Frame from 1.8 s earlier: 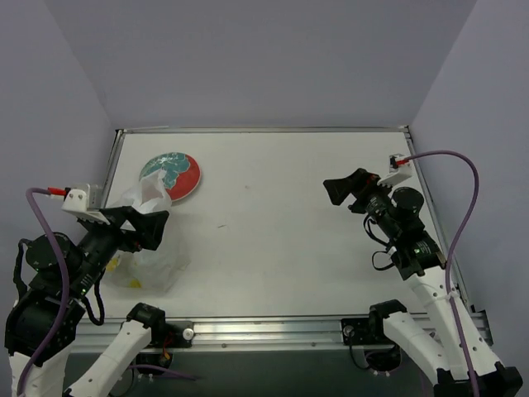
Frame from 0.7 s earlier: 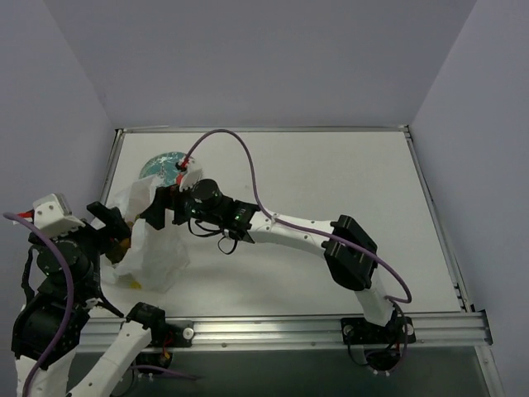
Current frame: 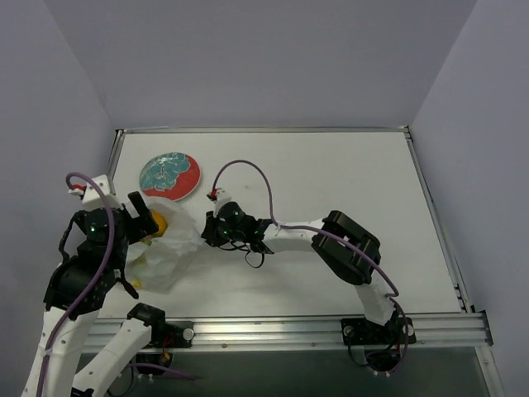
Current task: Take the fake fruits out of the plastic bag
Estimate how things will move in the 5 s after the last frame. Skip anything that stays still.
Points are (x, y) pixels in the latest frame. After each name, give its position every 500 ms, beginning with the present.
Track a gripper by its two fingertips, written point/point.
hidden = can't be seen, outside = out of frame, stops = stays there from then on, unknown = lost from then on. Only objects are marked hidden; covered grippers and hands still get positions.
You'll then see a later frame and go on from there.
white plastic bag with lemon print: (160, 245) (173, 241) (185, 237) (181, 236) (179, 236) (180, 239) (180, 241) (180, 242) (185, 247) stops
longan bunch with leaves: (142, 237) hidden (171, 227) (166, 228) (164, 231) (168, 233) (170, 235) (172, 237) (176, 241) (175, 241) hidden
yellow-green mango: (155, 223) (171, 222) (189, 214) (186, 217) (185, 221) (190, 225) (193, 227) (196, 230) (197, 234) hidden hidden
robot's left gripper: (121, 221)/(151, 210) (139, 222)/(167, 214) (154, 212)/(183, 210) (147, 196)/(179, 196) (137, 203)/(137, 203) (143, 213)/(143, 213) (148, 210)/(148, 210) (149, 211)/(149, 211) (151, 219)/(151, 219) stops
robot's right gripper: (200, 237)/(200, 237) (226, 233)/(226, 233) (242, 231)/(242, 231) (241, 230)/(241, 230) (240, 228)/(240, 228) (235, 226)/(253, 219) (190, 212)/(207, 199) (189, 272)/(189, 272) (192, 284)/(199, 277) (182, 232)/(184, 231) (165, 247)/(177, 240)

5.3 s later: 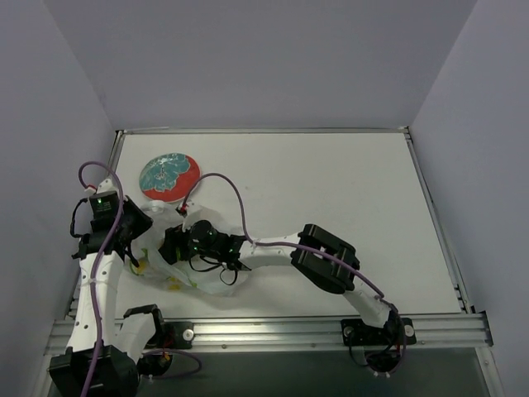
white plastic bag with lemon print: (187, 250) (187, 248) (193, 247) (196, 243) (199, 239) (199, 238) (200, 239) (205, 246) stops
longan bunch with leaves: hidden (174, 238) (181, 229) (184, 221) (186, 215) (178, 215) (164, 200) (162, 150) (167, 160) (166, 174) (167, 174)
yellow-green mango: hidden hidden hidden hidden hidden (191, 240) (203, 242) stops
robot's left gripper: (152, 217)/(152, 217) (151, 217)/(151, 217) (147, 219)/(147, 219) (147, 222)/(147, 222) (151, 221)/(151, 221) (150, 234)/(150, 234) (154, 239)/(154, 239) (166, 243)/(166, 243) (163, 243)/(163, 243) (162, 241)/(162, 241) (163, 237)/(163, 236)
robot's right gripper: (158, 251)/(172, 243) (170, 244)/(171, 243) (175, 235)/(176, 234) (175, 222)/(177, 221) (181, 220)/(182, 219) (177, 200)/(179, 199) (168, 175)/(170, 174) (162, 125)/(164, 125) (170, 160)/(171, 159) (169, 175)/(188, 168) (185, 144)/(210, 133)

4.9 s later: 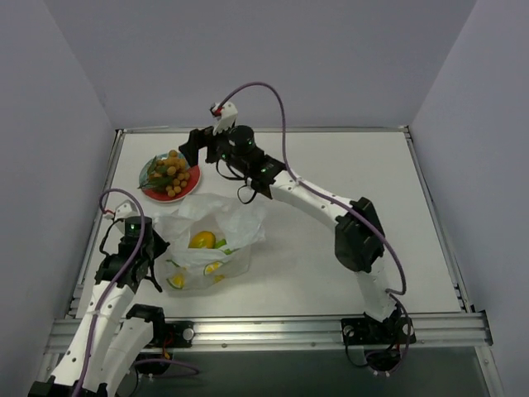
white plastic bag with lemon print: (207, 242) (207, 240) (209, 242) (211, 247) (213, 253) (211, 252) (206, 252) stops
yellow-green mango: (202, 242) (203, 241) (203, 243) (204, 245) (204, 247) (204, 247) (204, 247) (203, 246) (202, 246) (202, 241) (200, 219)
robot's left gripper: (163, 239)/(163, 239) (141, 224)/(161, 211) (184, 231)/(186, 231) (186, 237)/(190, 235) (181, 257)/(194, 250) (197, 237)/(201, 236) (199, 235)/(212, 233) (196, 238)/(219, 236) (199, 245)/(217, 243) (197, 237)/(216, 235) (204, 214)/(220, 212)
robot's right gripper: (178, 148)/(202, 137) (211, 221)/(214, 218) (226, 243)/(226, 243) (240, 269)/(240, 269) (245, 269)/(246, 268) (241, 247)/(242, 246) (244, 251)/(245, 251) (246, 251)/(246, 251) (243, 252)/(257, 246) (241, 250)/(264, 243) (244, 251)/(265, 245)

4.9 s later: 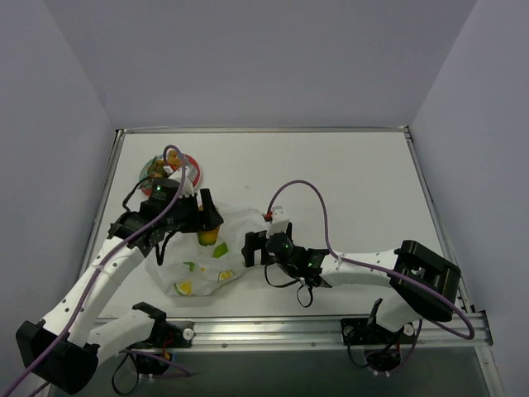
white plastic bag with lemon print: (205, 250) (205, 250) (205, 250) (205, 250) (205, 250) (205, 250) (207, 250) (208, 250) (215, 258) (223, 260) (223, 260)
yellow-green mango: (207, 227) (170, 186) (157, 191) (161, 186) (158, 183) (153, 183) stops
green starfruit: (219, 251) (220, 254) (220, 254) (220, 254) (220, 254) (220, 254) (220, 254) (220, 254) (223, 252) (232, 255) (231, 255)
robot's left gripper: (205, 221)/(222, 220) (159, 183)/(173, 171) (151, 198)/(162, 183) (154, 187)/(164, 173) (149, 184)/(159, 169) (137, 182)/(153, 162) (196, 206)/(205, 203) (202, 241)/(212, 239) (204, 263)/(213, 261) (216, 261)/(230, 258) (223, 250)/(235, 248)
robot's right gripper: (243, 251)/(267, 244) (245, 265)/(257, 260) (245, 264)/(259, 258) (244, 257)/(260, 250) (244, 257)/(260, 251) (241, 255)/(265, 246) (251, 244)/(275, 238) (235, 245)/(250, 239) (241, 245)/(242, 245) (252, 255)/(252, 255) (252, 256)/(252, 256)

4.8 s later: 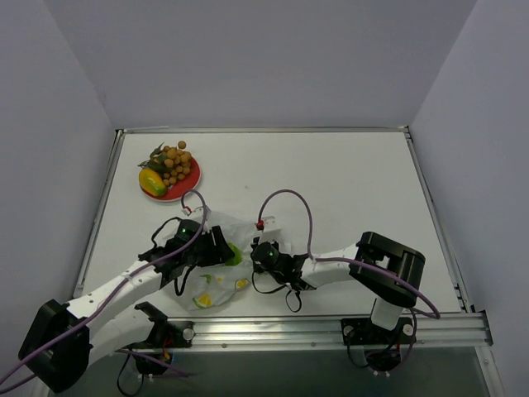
white plastic bag with lemon print: (223, 260) (222, 260) (222, 260) (220, 261) (214, 264) (207, 269) (207, 274) (210, 278) stops
green starfruit: (231, 255) (230, 255) (228, 256) (221, 254) (206, 232) (185, 197) (183, 187) (179, 186) stops
robot's left gripper: (224, 254)/(235, 252) (217, 256)/(234, 251) (219, 258)/(233, 254) (217, 252)/(224, 250) (209, 244)/(216, 242) (181, 195)/(189, 193) (174, 184)/(181, 179) (174, 178)/(180, 174) (172, 173)/(178, 168) (169, 178)/(178, 170) (163, 179)/(179, 165)
robot's right gripper: (252, 255)/(252, 255) (252, 256)/(252, 256) (252, 255)/(252, 255) (251, 253)/(251, 253) (247, 250)/(247, 250) (240, 257)/(240, 257) (248, 271)/(248, 271) stops

